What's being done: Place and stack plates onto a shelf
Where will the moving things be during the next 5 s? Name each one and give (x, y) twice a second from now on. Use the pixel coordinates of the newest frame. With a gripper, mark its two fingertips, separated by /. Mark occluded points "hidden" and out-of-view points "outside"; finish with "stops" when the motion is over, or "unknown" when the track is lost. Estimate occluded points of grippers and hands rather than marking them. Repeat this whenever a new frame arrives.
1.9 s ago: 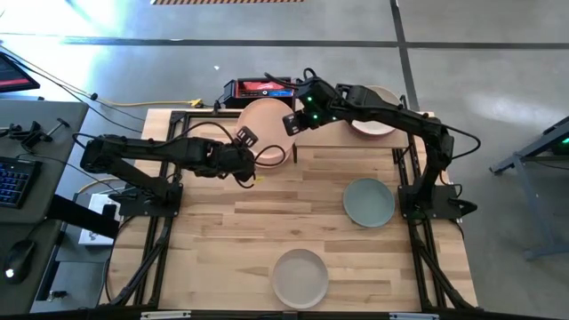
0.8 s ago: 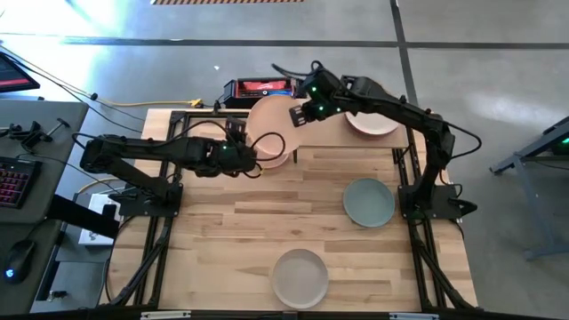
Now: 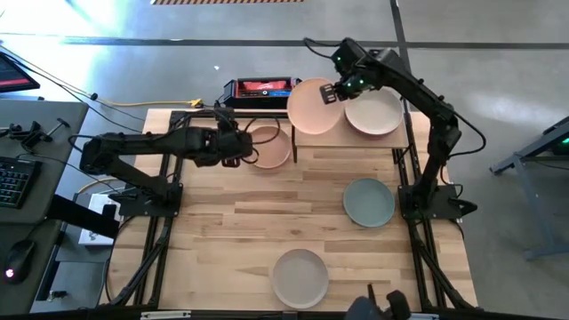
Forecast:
light pink plate: (316, 106) (321, 108) (323, 111) (321, 114) (318, 118) stops
robot's left gripper: (237, 123)/(238, 131) (233, 118)/(235, 126) (230, 114)/(232, 122) stops
robot's right gripper: (338, 96)/(338, 96) (344, 97)/(344, 97) (342, 100)/(342, 100) (341, 100)/(341, 100) (336, 104)/(336, 104) (344, 106)/(344, 106) stops

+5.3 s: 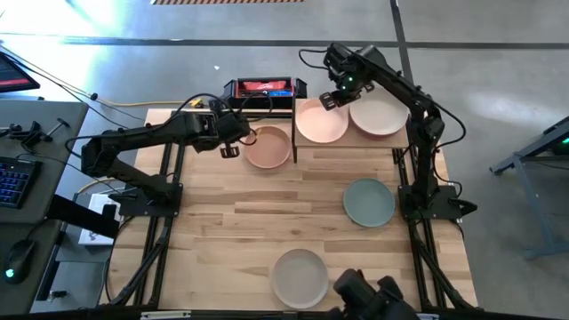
teal plate: (369, 202) (369, 202) (369, 202) (369, 202) (369, 202) (369, 202) (372, 203) (373, 206) (360, 197) (345, 167) (330, 137)
robot's left gripper: (232, 117)/(234, 125) (245, 129)/(246, 137) (246, 139)/(247, 146) (233, 139)/(234, 146) (228, 134)/(230, 141) stops
robot's right gripper: (339, 106)/(343, 104) (322, 110)/(325, 109) (310, 137)/(313, 134) (328, 173)/(331, 170) (347, 206)/(352, 204) (350, 219)/(354, 217) (351, 221)/(355, 219) (350, 222)/(350, 221) (344, 214)/(344, 214) (340, 200)/(340, 200) (334, 157)/(334, 157)

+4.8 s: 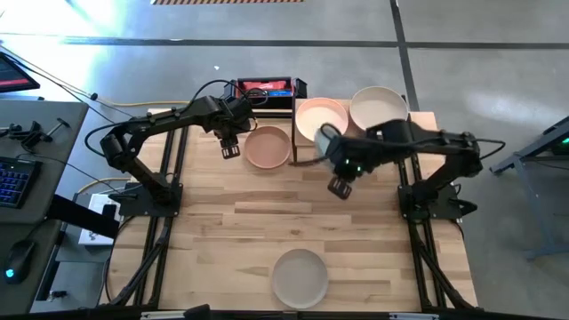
teal plate: (335, 148) (322, 120) stops
robot's left gripper: (230, 134)/(231, 141) (231, 133)/(233, 140) (232, 134)/(234, 140) (232, 134)/(234, 140) (232, 134)/(234, 140) (232, 134)/(234, 140) (243, 141)/(244, 148) (249, 152)/(248, 159) (255, 160)/(253, 166) (255, 161)/(253, 167) (253, 165)/(253, 165)
robot's right gripper: (334, 173)/(334, 173) (333, 143)/(333, 143) (328, 138)/(328, 138) (328, 138)/(328, 138) (329, 137)/(329, 137) (332, 137)/(332, 133) (322, 137)/(323, 132) (317, 141)/(318, 136) stops

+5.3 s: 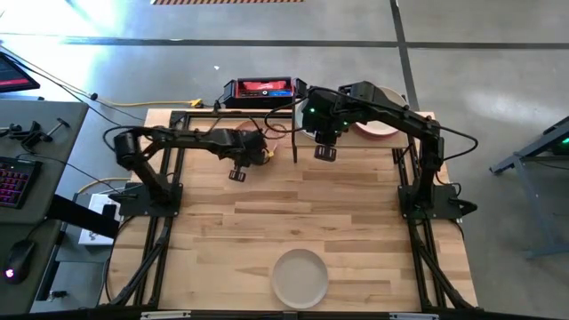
terracotta plate: (256, 140) (256, 100) (283, 87) (297, 92) (302, 101) (304, 109) (301, 111) (301, 111) (301, 110) (311, 107) (320, 106)
robot's left gripper: (250, 159)/(249, 159) (249, 123)/(249, 123) (275, 116)/(275, 116) (287, 117)/(287, 117) (287, 123)/(287, 123) (286, 131)/(286, 131) (284, 132)/(284, 132) (284, 131)/(284, 131) (284, 127)/(283, 130) (278, 119)/(278, 126) (273, 113)/(273, 120)
robot's right gripper: (317, 140)/(318, 135) (323, 117)/(325, 113) (339, 79)/(344, 76) (338, 71)/(343, 69) (335, 78)/(341, 76) (324, 92)/(332, 89) (323, 105)/(329, 103) (325, 103)/(326, 103) (326, 103)/(326, 103) (331, 98)/(331, 98) (343, 89)/(343, 89)

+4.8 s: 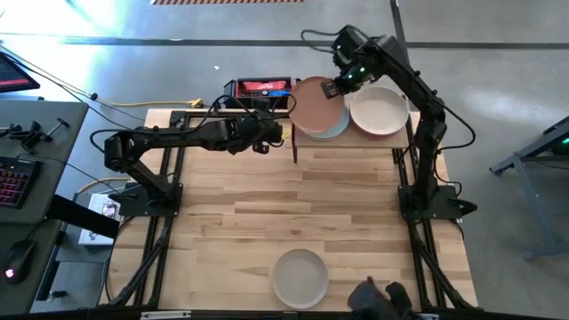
robot's left gripper: (274, 113)/(273, 120) (272, 114)/(272, 120) (272, 114)/(272, 121) (272, 114)/(272, 121) (272, 114)/(272, 121) (264, 119)/(265, 126) (260, 115)/(261, 121) stops
robot's right gripper: (338, 93)/(338, 93) (345, 96)/(345, 96) (343, 102)/(343, 102) (339, 101)/(342, 100) (344, 100)/(349, 98) (330, 117)/(334, 116) (326, 128)/(330, 125) (341, 132)/(346, 129) (339, 128)/(344, 125) (338, 129)/(343, 126) (339, 133)/(344, 131)

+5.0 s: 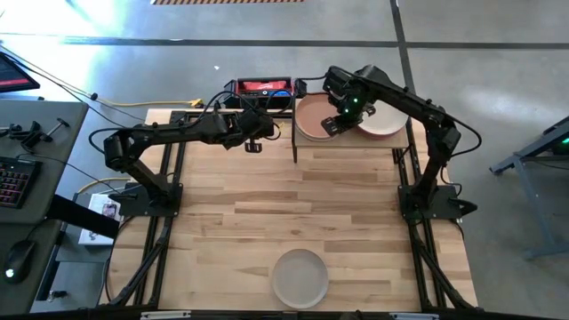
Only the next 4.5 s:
robot's left gripper: (260, 114)/(261, 121) (260, 114)/(261, 121) (260, 115)/(261, 121) (244, 137)/(245, 144) (222, 158)/(223, 164) (223, 169)/(225, 175) (224, 186)/(225, 193) (223, 193)/(224, 200) stops
robot's right gripper: (339, 133)/(344, 131) (339, 129)/(341, 127) (337, 126)/(340, 124) (328, 164)/(330, 162) (320, 198)/(322, 195) (315, 231)/(317, 228) (314, 255)/(316, 252) stops

